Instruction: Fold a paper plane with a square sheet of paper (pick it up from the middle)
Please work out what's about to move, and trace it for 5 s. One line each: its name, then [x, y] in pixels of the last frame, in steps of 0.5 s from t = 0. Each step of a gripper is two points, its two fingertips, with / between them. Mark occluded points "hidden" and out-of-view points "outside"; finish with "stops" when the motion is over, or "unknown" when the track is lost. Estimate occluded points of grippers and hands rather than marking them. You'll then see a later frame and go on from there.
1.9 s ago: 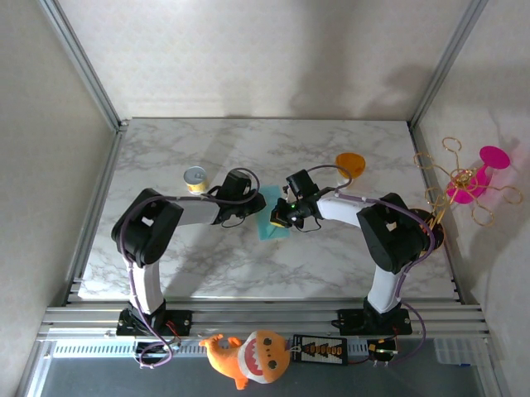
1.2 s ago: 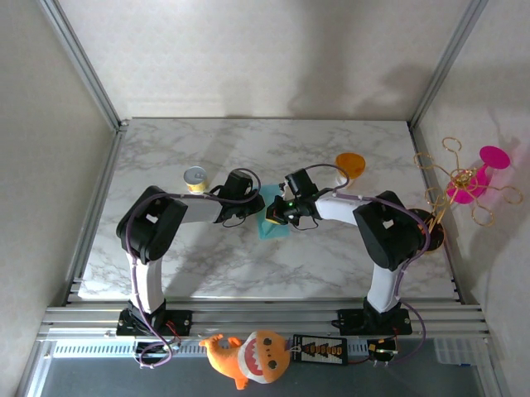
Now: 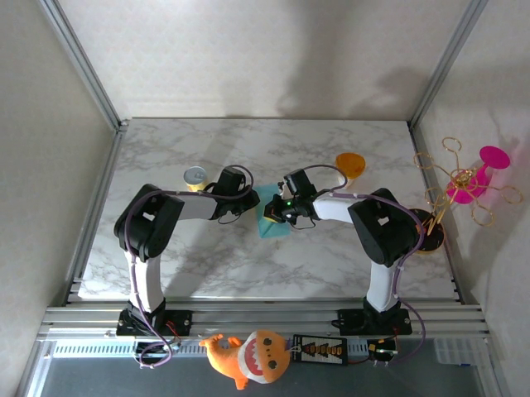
robot's left gripper: [256, 201]/[258, 200] [256, 201]/[258, 200] [256, 201]/[257, 200] [256, 201]/[257, 200] [256, 201]/[258, 200] [256, 201]/[258, 200] [239, 189]/[242, 187] [250, 201]/[251, 201] [259, 212]/[259, 212] [257, 210]/[257, 210] [261, 208]/[261, 208]

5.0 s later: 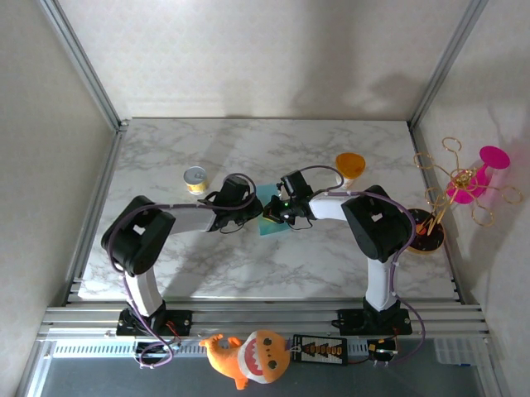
robot's left gripper: [261, 209]/[261, 208] [259, 211]/[259, 210] [259, 212]/[259, 212] [259, 212]/[259, 212] [259, 209]/[259, 209] [269, 219]/[271, 218] [269, 227]/[270, 227] stops
robot's right gripper: [264, 217]/[265, 217] [264, 217]/[265, 217] [264, 215]/[265, 215] [274, 213]/[274, 213] stops

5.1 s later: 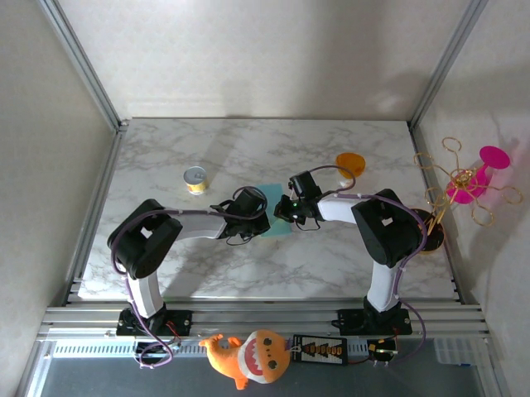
robot's right gripper: [277, 215]/[277, 215] [274, 212]/[274, 212] [270, 221]/[270, 221] [286, 208]/[286, 208] [284, 201]/[284, 201] [275, 215]/[275, 215] stops

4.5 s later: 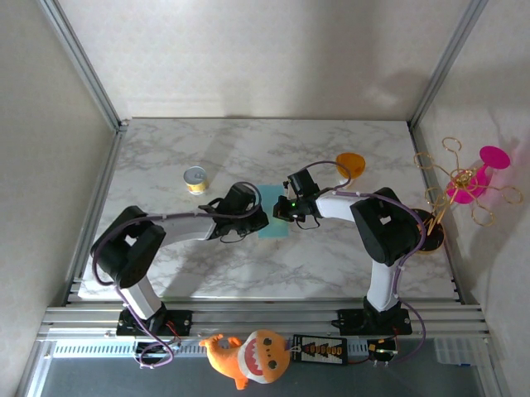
robot's left gripper: [265, 222]/[266, 222] [266, 225]/[266, 225] [257, 233]/[257, 233] [263, 229]/[263, 229] [263, 229]/[263, 229] [263, 229]/[263, 229] [262, 230]/[262, 230] [264, 225]/[267, 224] [261, 211]/[262, 211] [258, 215]/[258, 215] [257, 216]/[257, 216]
robot's right gripper: [276, 215]/[276, 215] [276, 215]/[276, 215] [276, 215]/[276, 215] [276, 215]/[276, 215] [273, 209]/[274, 210] [269, 220]/[269, 220] [278, 214]/[278, 214] [294, 196]/[296, 196] [288, 207]/[295, 212] [280, 215]/[286, 220] [276, 215]/[280, 219]

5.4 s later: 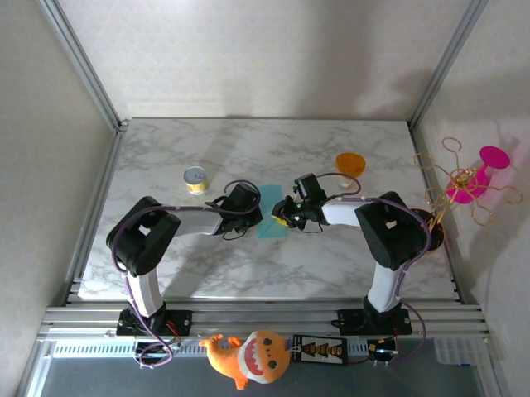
teal folded paper: [270, 212] [271, 212] [271, 212] [267, 197] [263, 183] [256, 178] [256, 179] [240, 176] [223, 173] [226, 185] [238, 202]
robot's left gripper: [257, 217]/[257, 217] [257, 216]/[257, 216] [257, 216]/[257, 216] [244, 210]/[248, 208] [231, 210]/[243, 196] [247, 201]/[252, 191] [250, 193]/[252, 189] [252, 193]/[252, 193] [225, 186]/[226, 186] [225, 197]/[226, 197] [248, 209]/[261, 211]
robot's right gripper: [273, 216]/[277, 219] [270, 214]/[274, 217] [268, 216]/[270, 218] [270, 215]/[270, 216] [264, 190]/[264, 190] [258, 186]/[258, 186] [258, 188]/[258, 188] [262, 185]/[266, 188] [291, 170]/[308, 176] [305, 173]/[327, 182] [314, 174]/[336, 184]

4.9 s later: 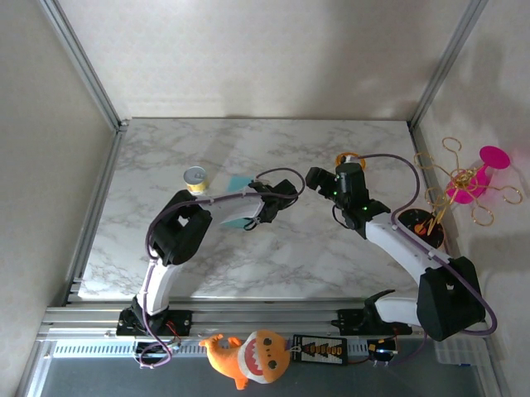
teal folded paper: [238, 202] [238, 202] [238, 202] [243, 203] [259, 205] [268, 207] stops
robot's left gripper: [245, 208]/[255, 210] [229, 194]/[252, 189] [180, 195]/[206, 180] [178, 197]/[202, 181] [184, 199]/[208, 184] [207, 211]/[228, 196] [239, 230]/[252, 218] [252, 231]/[257, 226] [258, 224]/[262, 220] [256, 220]/[260, 216] [256, 214]/[258, 211]
robot's right gripper: [313, 173]/[335, 183] [299, 181]/[319, 189] [237, 209]/[253, 212] [231, 216]/[246, 218] [251, 224]/[267, 222] [263, 207]/[280, 208] [266, 211]/[281, 216] stops

